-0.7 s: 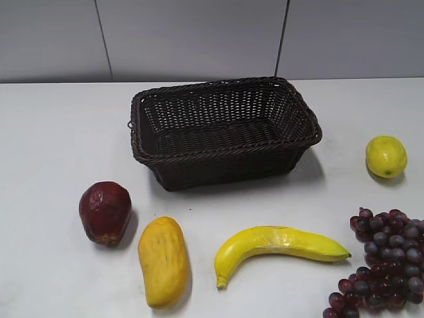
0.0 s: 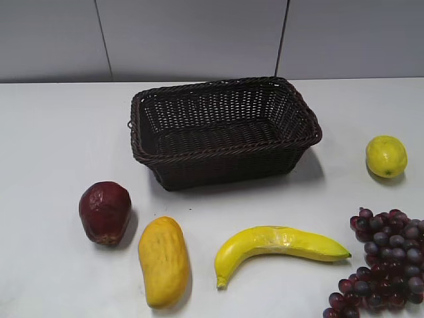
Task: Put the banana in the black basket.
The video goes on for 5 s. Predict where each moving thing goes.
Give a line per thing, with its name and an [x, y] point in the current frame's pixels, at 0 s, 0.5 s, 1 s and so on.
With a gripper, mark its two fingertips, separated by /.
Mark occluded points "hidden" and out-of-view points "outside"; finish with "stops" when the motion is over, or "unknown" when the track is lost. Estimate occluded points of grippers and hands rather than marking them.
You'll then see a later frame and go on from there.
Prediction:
yellow banana: [280, 250] [280, 250] [280, 250] [280, 250] [279, 244] [277, 208] [275, 162] [242, 104] [218, 90] [227, 113] [237, 136]
robot's right gripper: outside outside [396, 207]/[418, 178] [310, 242]/[320, 211] [303, 259]/[312, 231] [309, 259]/[314, 242] [305, 182]/[310, 163] [244, 66]/[253, 49] [239, 101]/[244, 84] [245, 116]/[251, 84] [296, 57]/[321, 25]

